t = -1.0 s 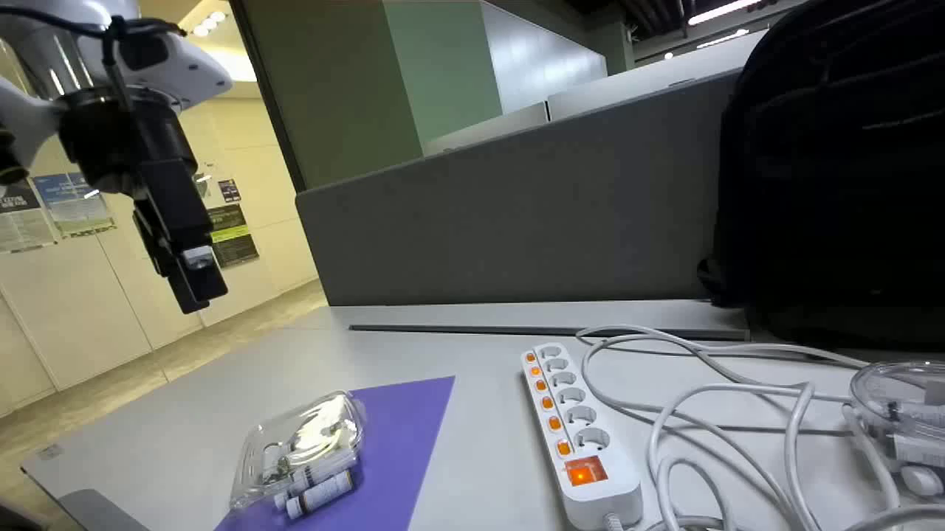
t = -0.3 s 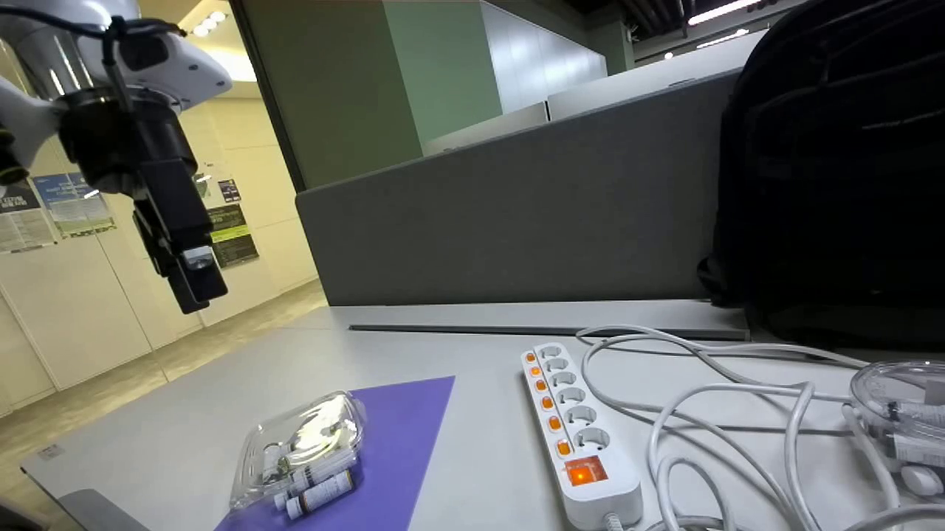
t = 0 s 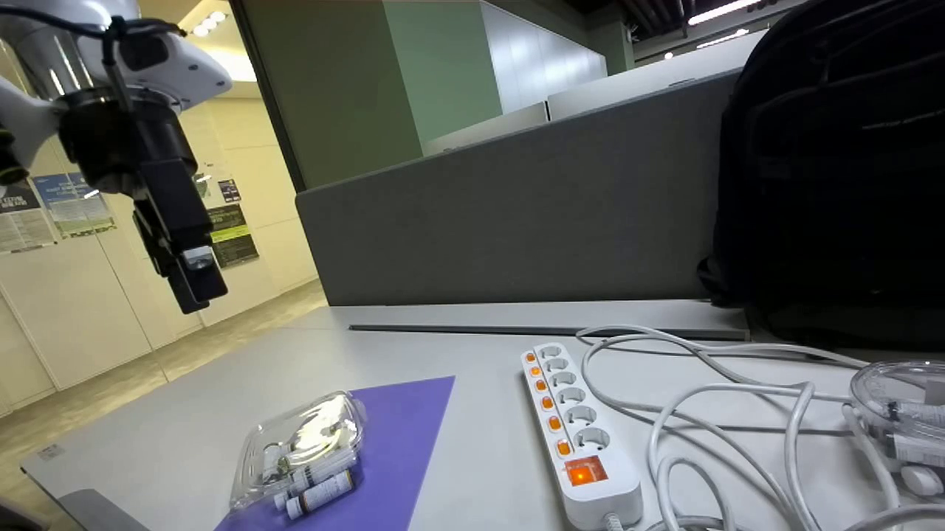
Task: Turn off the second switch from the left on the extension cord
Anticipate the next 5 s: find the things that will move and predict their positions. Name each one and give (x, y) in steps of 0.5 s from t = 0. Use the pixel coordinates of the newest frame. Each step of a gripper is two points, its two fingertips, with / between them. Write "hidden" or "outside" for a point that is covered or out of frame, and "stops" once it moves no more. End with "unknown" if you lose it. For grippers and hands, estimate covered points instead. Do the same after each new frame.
gripper: (215, 295)/(199, 307) (243, 299)/(226, 307) (327, 326)/(314, 326) (374, 327)/(371, 326) (414, 307)/(414, 307) (439, 308)/(439, 308) (446, 315)/(445, 315) (458, 322)/(457, 322) (461, 326)/(461, 326) (495, 341)/(495, 341) (524, 347)/(523, 347)

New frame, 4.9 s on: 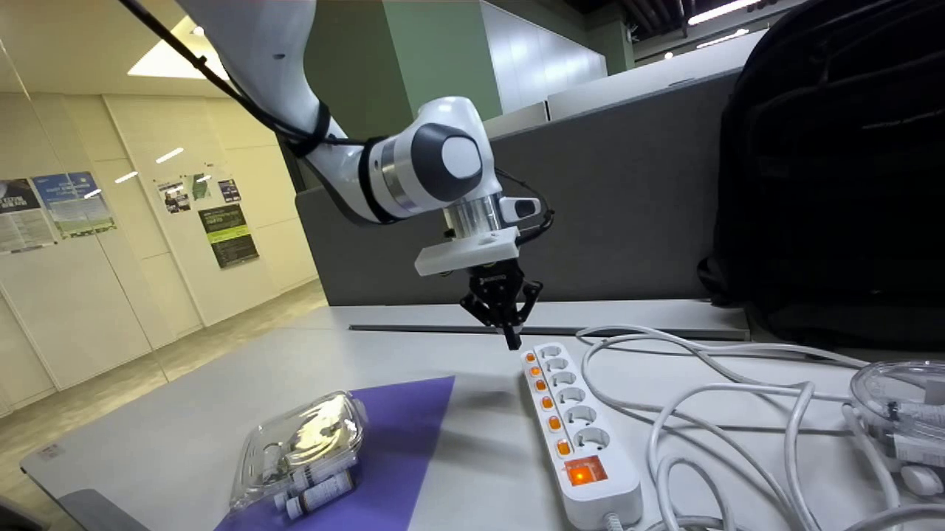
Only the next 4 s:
gripper: (517, 346)/(516, 346) (538, 351)/(538, 351) (536, 367)/(535, 367) (536, 373)/(535, 373) (538, 362)/(537, 362) (534, 370)/(534, 370) stops

